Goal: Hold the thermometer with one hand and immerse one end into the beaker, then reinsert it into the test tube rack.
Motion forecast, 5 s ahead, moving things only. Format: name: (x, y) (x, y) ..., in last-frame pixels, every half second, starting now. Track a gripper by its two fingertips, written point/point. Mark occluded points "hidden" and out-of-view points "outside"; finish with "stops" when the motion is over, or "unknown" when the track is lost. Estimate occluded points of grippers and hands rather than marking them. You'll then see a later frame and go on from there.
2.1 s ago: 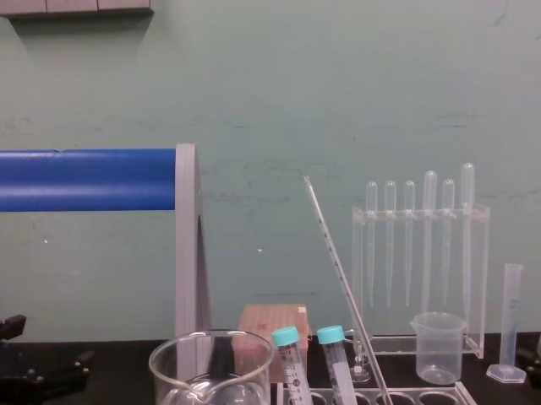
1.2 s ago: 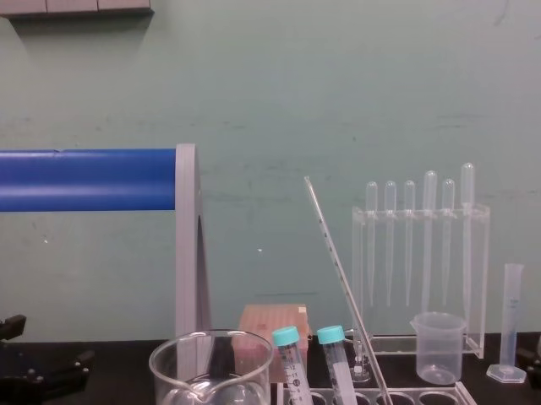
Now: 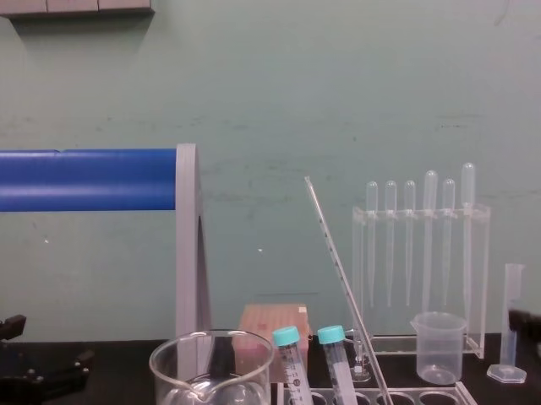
glass thermometer: (361, 324) (361, 324) (361, 324) (361, 324) (360, 324) (358, 324) (354, 324) (349, 280) (314, 219) (261, 165) (208, 111)
right black gripper: (526, 328)/(511, 319) (430, 294)/(429, 287) (334, 261)/(347, 255) (294, 246)/(312, 241) (297, 245)/(312, 241) (310, 244)/(317, 242) (317, 244)/(320, 242) (316, 193)/(320, 192) (290, 125)/(294, 124) (247, 68)/(250, 68) (203, 11)/(207, 11)

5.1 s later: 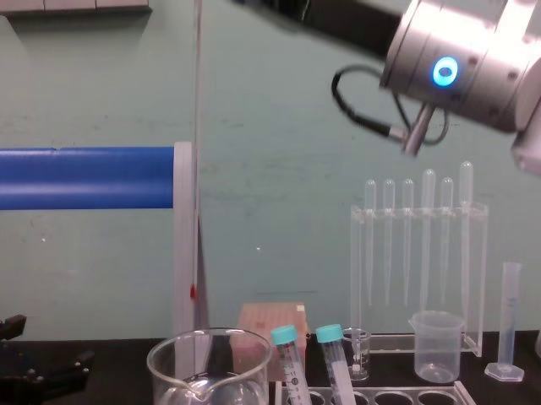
glass thermometer: (197, 100) (205, 228) (202, 269) (201, 284) (205, 283) (204, 281) (203, 281) (204, 283) stops
right black gripper: (194, 0)/(199, 0) (183, 125)/(188, 122) (180, 173)/(184, 170) (179, 190)/(183, 186) stops

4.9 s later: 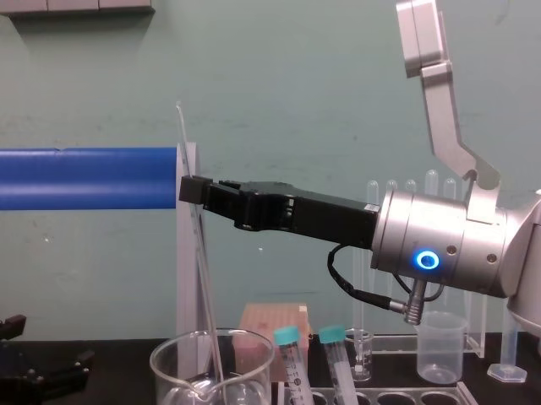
glass thermometer: (206, 285) (205, 285) (205, 285) (206, 285) (205, 287) (208, 265) (227, 149) (269, 49) (382, 110) (417, 201) (400, 251)
right black gripper: (183, 190)/(188, 186) (182, 190)/(186, 186) (183, 190)/(187, 186) (183, 191)/(187, 187) (182, 193)/(186, 189) (188, 175)/(192, 172) (222, 78)/(227, 76) (250, 0)/(254, 0) (422, 40)/(427, 36) (413, 86)/(417, 82) (389, 144)/(393, 140)

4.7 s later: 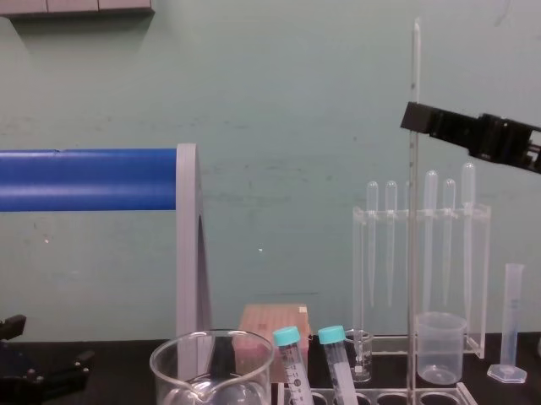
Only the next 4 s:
glass thermometer: (413, 228) (391, 266) (376, 296) (375, 307) (366, 317) (341, 331) (336, 333) stops
right black gripper: (407, 116)/(411, 113) (376, 163)/(381, 158) (354, 199)/(358, 194) (347, 212)/(352, 207) (340, 214)/(353, 204) (330, 219)/(358, 198) (402, 197)/(448, 187) (533, 319)/(520, 310) (531, 315)/(519, 305)

